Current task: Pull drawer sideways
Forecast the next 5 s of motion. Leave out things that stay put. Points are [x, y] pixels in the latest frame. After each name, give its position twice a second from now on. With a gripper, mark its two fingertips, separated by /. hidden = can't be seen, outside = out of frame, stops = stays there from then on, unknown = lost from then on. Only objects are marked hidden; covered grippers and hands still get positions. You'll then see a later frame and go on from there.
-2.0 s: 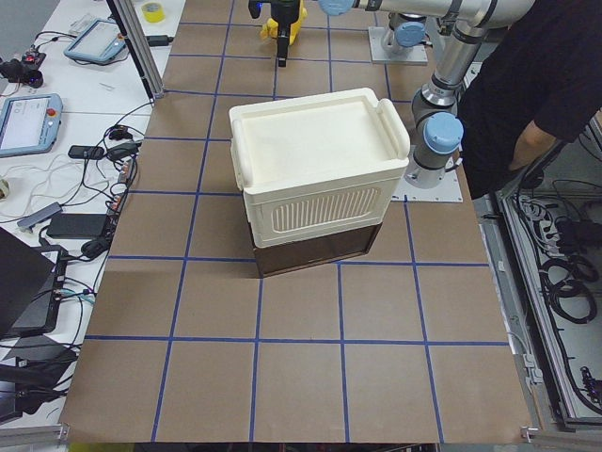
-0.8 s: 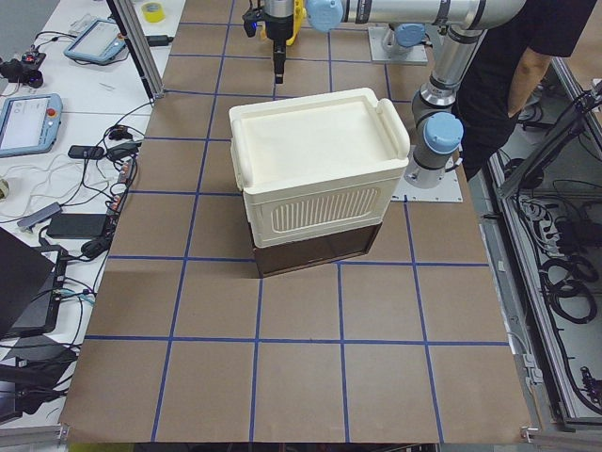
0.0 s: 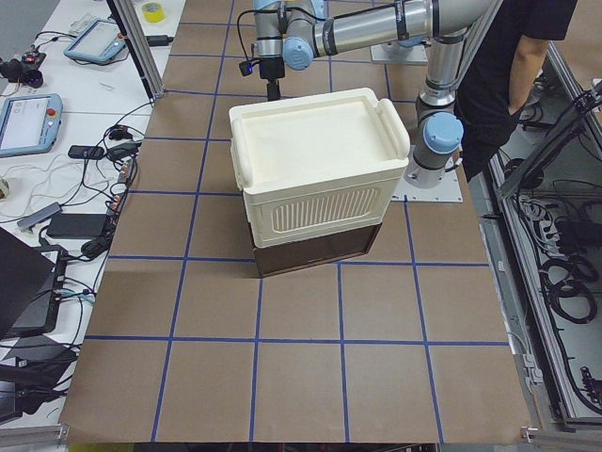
black gripper: [275, 110]/[276, 104] [276, 122]/[277, 116] [278, 134]/[279, 128] [280, 145]/[280, 138] [280, 149]/[281, 142] [281, 152]/[281, 146] stops

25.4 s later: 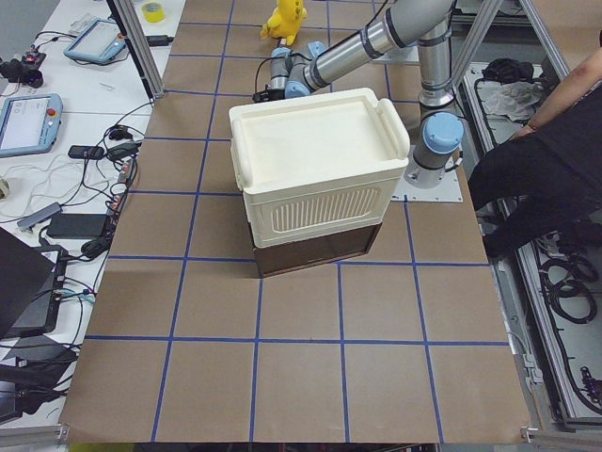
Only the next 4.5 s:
black gripper: [277, 137]/[277, 135] [276, 134]/[276, 131] [276, 131]/[276, 129] [276, 129]/[276, 126] [275, 127]/[275, 124] [275, 126]/[275, 122] [275, 124]/[275, 120] [275, 125]/[275, 119] [275, 119]/[275, 113] [277, 107]/[277, 101]

